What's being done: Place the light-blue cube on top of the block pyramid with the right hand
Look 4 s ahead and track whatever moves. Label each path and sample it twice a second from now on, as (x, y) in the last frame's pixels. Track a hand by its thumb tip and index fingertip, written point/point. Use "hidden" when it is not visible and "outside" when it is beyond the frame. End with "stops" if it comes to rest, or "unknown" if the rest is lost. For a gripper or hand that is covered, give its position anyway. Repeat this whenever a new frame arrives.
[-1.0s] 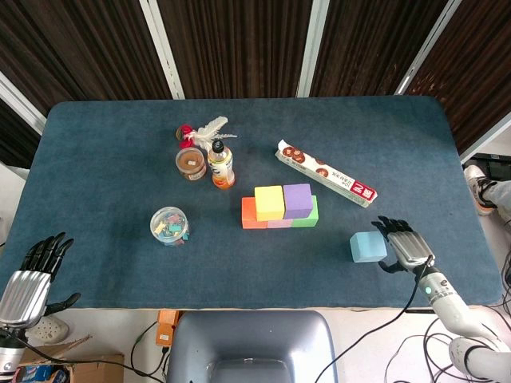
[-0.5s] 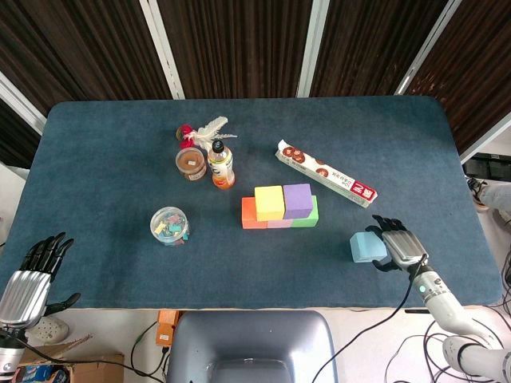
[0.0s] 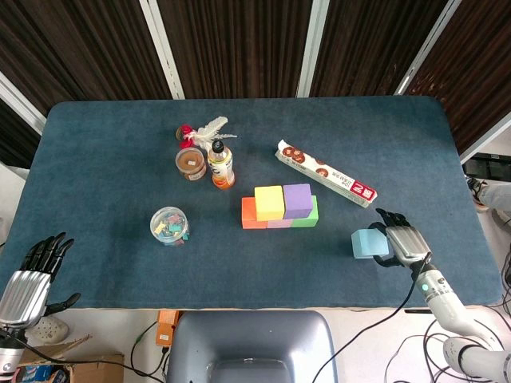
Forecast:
light-blue cube: (370, 243) (364, 212) (322, 185) (287, 184) (288, 188) (289, 191) stops
right robot hand: (374, 256)/(369, 228) (369, 227)/(364, 195) (326, 200)/(322, 167) (291, 198)/(287, 165) (292, 201)/(288, 169) (293, 203)/(289, 172) (293, 205)/(288, 173) (291, 204)/(286, 171) (291, 205)/(285, 165)

